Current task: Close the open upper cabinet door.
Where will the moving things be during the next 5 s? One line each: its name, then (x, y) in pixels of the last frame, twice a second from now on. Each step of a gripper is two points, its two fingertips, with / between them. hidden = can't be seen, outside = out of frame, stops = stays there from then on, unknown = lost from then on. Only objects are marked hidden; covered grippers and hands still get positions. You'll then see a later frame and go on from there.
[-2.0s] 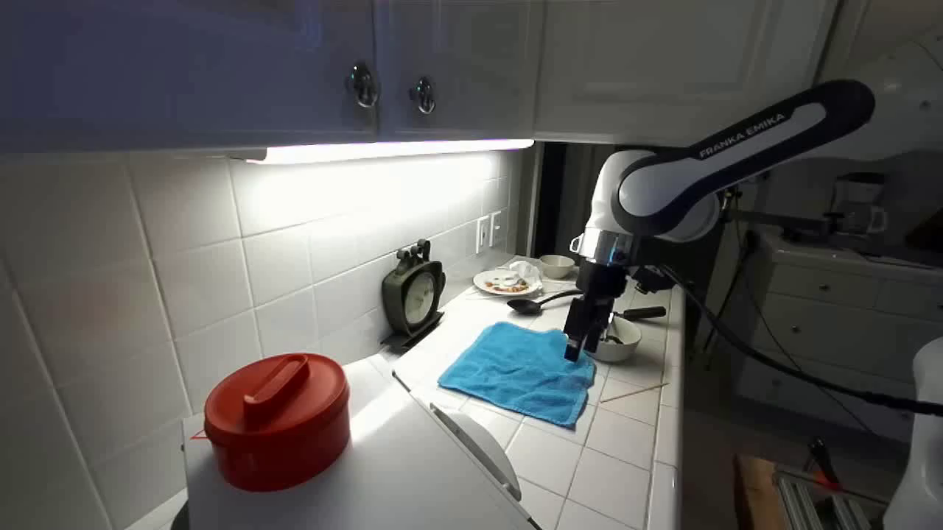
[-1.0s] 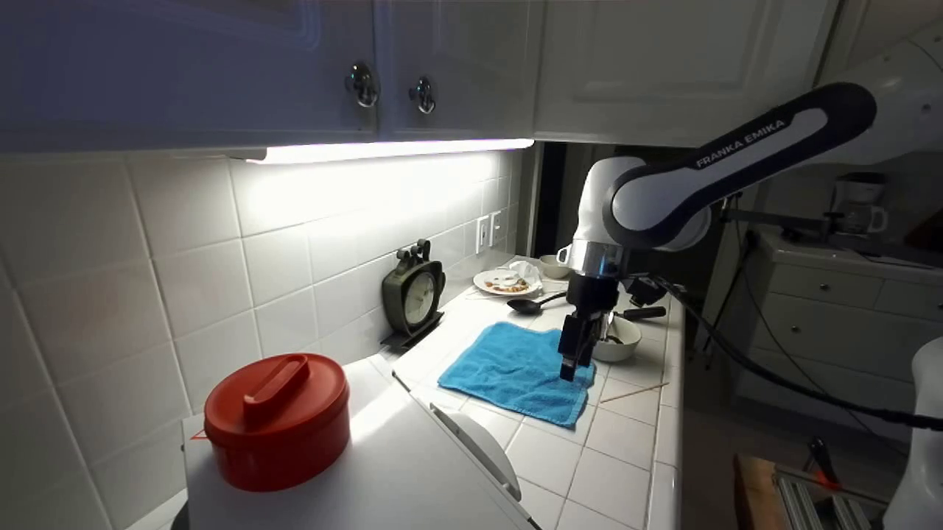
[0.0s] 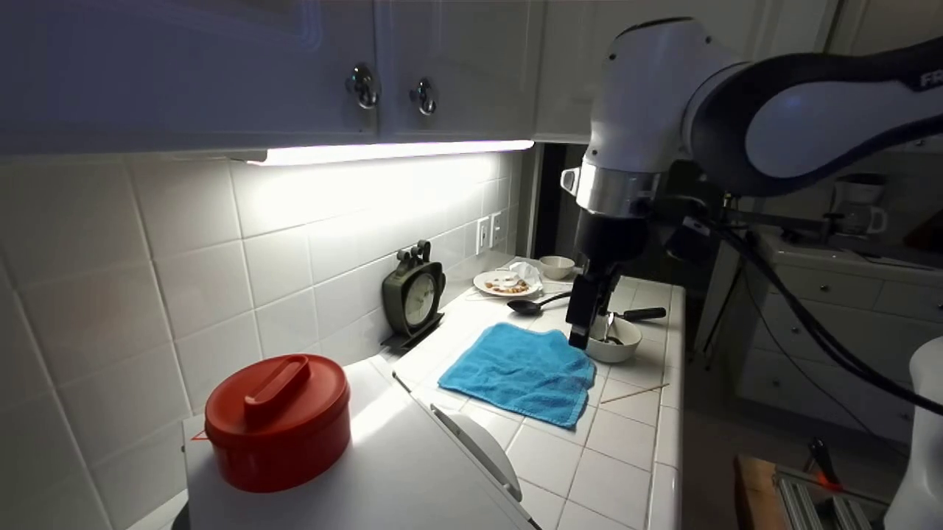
gripper: (595, 313)/(576, 344) (630, 216)/(600, 246) (634, 208)/(602, 239) (675, 163)/(639, 205) (724, 104)/(682, 153) (729, 82)/(684, 129) (700, 43)/(654, 85) (654, 34)/(612, 66) (686, 42)/(641, 76) (723, 33)/(677, 66) (743, 30)/(701, 61)

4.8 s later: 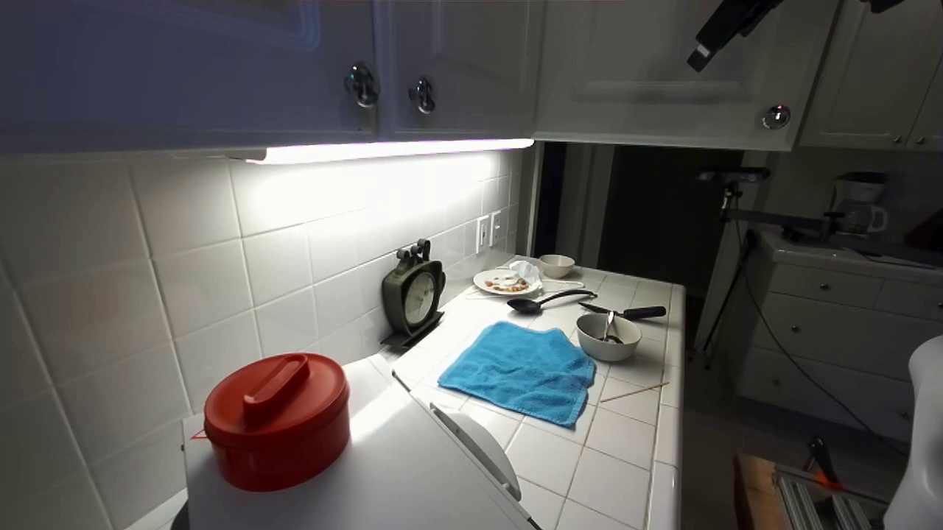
white cabinet door with metal knob: (676, 71) (673, 71) (668, 71) (658, 71) (648, 71) (639, 71) (629, 71) (622, 71) (616, 71) (610, 71) (605, 71)
gripper: (737, 29)/(693, 61) (745, 30)/(706, 63) (747, 28)/(710, 64) (738, 16)/(699, 57) (729, 17)/(689, 57) (728, 25)/(685, 58) (721, 32)/(679, 59) (700, 43)/(661, 63) (677, 44)/(642, 51) (668, 46)/(637, 45) (666, 48)/(636, 46)

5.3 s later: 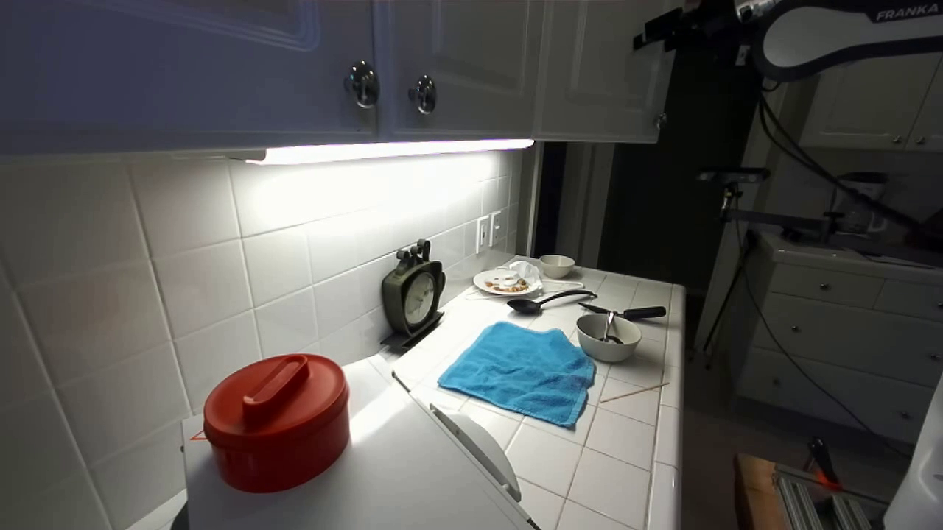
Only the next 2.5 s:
white cabinet door with metal knob: (604, 71) (603, 71) (600, 70) (594, 69) (581, 69) (572, 69)
gripper: (663, 45)/(634, 43) (662, 45)/(633, 45) (658, 49)/(629, 50) (648, 55)/(624, 55) (639, 60)/(617, 61) (638, 65)/(617, 67)

